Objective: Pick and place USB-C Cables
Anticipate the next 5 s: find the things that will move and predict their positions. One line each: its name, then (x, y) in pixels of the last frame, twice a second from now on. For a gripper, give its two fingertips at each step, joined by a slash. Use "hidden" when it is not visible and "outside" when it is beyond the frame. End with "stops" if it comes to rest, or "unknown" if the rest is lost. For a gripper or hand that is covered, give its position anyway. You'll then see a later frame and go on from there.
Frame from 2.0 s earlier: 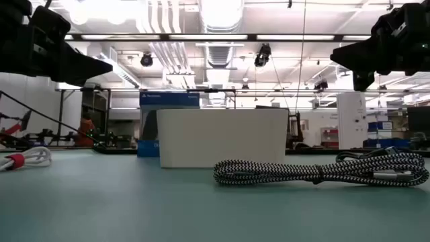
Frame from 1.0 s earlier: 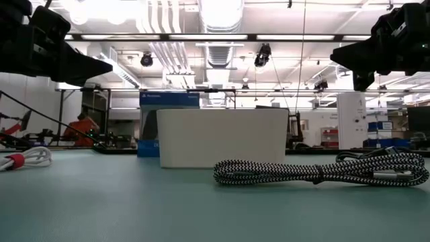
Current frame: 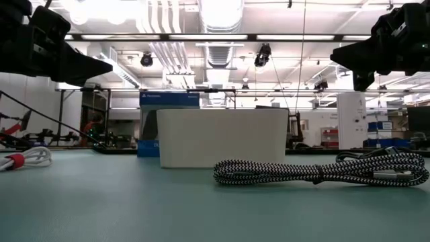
robot's left gripper: (112, 75)/(112, 75) (112, 74)/(112, 74) (111, 20)/(111, 20) (112, 7)/(112, 7) (135, 47)/(135, 47) (2, 114)/(2, 114) outside (6, 141)/(18, 142) (14, 152)/(27, 155) (10, 162)/(20, 165) (16, 163)/(18, 163)
robot's right gripper: (335, 58)/(333, 61) (335, 59)/(333, 61) (336, 44)/(334, 47) (338, 22)/(337, 25) (338, 12)/(337, 15) (335, 21)/(334, 23) (334, 26)/(333, 28) stops

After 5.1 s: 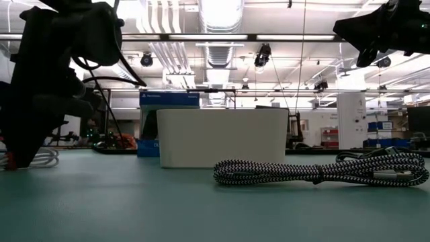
white coiled cable with red strap: (9, 160) (12, 136) (34, 70) (69, 22) (150, 17) (204, 41) hidden hidden hidden hidden hidden
robot's left gripper: (16, 163)/(19, 163) (27, 135)/(28, 135) (56, 75)/(57, 75) (103, 34)/(104, 33) (176, 23)/(177, 21) (222, 42)/(223, 40) (235, 93)/(235, 93) (236, 119)/(235, 119) (240, 121)/(240, 121) (227, 137)/(227, 137) (232, 141)/(232, 141)

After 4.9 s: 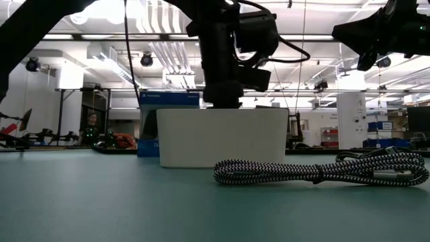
robot's left gripper: (229, 141)/(229, 142) (237, 141)/(237, 142) (236, 141)/(236, 142) (235, 142)/(235, 142) (232, 145)/(232, 146) (227, 150)/(227, 151) (227, 149)/(228, 151) (230, 136)/(230, 137) (238, 93)/(239, 92) (232, 35)/(232, 32) (212, 28)/(213, 26)
robot's right gripper: (332, 33)/(332, 35) (332, 34)/(331, 37) (332, 34)/(331, 37) (332, 34)/(331, 37) (332, 34)/(331, 37) (332, 34)/(331, 37) (332, 34)/(331, 37) (332, 35)/(331, 37) (331, 37)/(330, 40) (327, 52)/(326, 55) (327, 33)/(325, 37)

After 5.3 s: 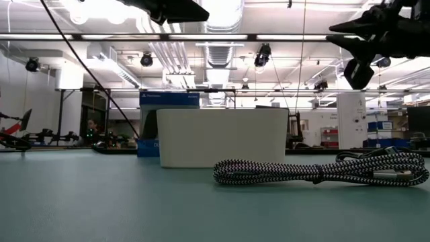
black coiled cable: (374, 157) (374, 157) (374, 157) (374, 157) (374, 157) (374, 157) (374, 157) (372, 157) (370, 146) (357, 118) (325, 78)
robot's left gripper: (206, 16)/(207, 15) (198, 5)/(199, 3) (195, 16)/(197, 15) (193, 22)/(195, 21) (187, 29)/(189, 30) (186, 29)/(188, 29) (186, 29)/(188, 29) (186, 29)/(188, 29) (186, 29)/(188, 29) (181, 28)/(183, 28) (167, 23)/(168, 22)
robot's right gripper: (326, 39)/(325, 44) (341, 87)/(343, 90) (368, 101)/(371, 103) (367, 123)/(370, 124) (358, 138)/(370, 140) (354, 157)/(368, 156) (356, 172)/(368, 168) (359, 171)/(364, 170) (362, 163)/(364, 163) (342, 121)/(344, 121) (307, 76)/(308, 77)

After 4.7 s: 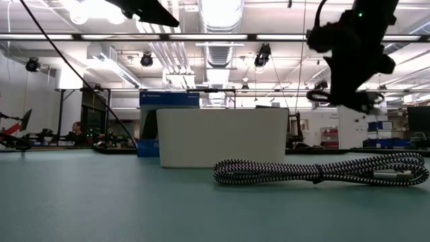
black coiled cable: (345, 100) (311, 63) (277, 28) (257, 32) (236, 46) (220, 56) (217, 68) (219, 78) (222, 87) (224, 98) hidden
robot's left gripper: (176, 24)/(177, 24) (164, 23)/(165, 22) stops
robot's right gripper: (329, 101)/(331, 102) (295, 58)/(296, 60) (264, 27)/(265, 29) (245, 33)/(246, 35) (226, 47)/(227, 48) (213, 60)/(214, 61) (211, 76)/(212, 76) (215, 83)/(215, 83) (218, 95)/(219, 96) (217, 104)/(217, 105) (221, 119)/(222, 119)

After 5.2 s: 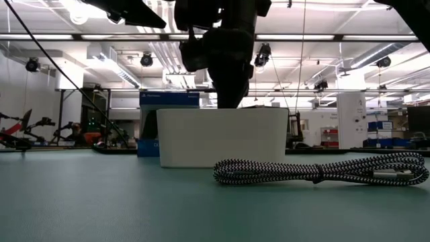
robot's right gripper: (219, 124)/(219, 124) (216, 125)/(217, 126) (215, 132)/(216, 132) (215, 132)/(215, 133) (214, 134)/(214, 135) (212, 135)/(212, 135) (212, 135)/(212, 136) (217, 144)/(217, 144) (218, 146)/(219, 146) (218, 146)/(218, 147) (217, 117)/(218, 119)

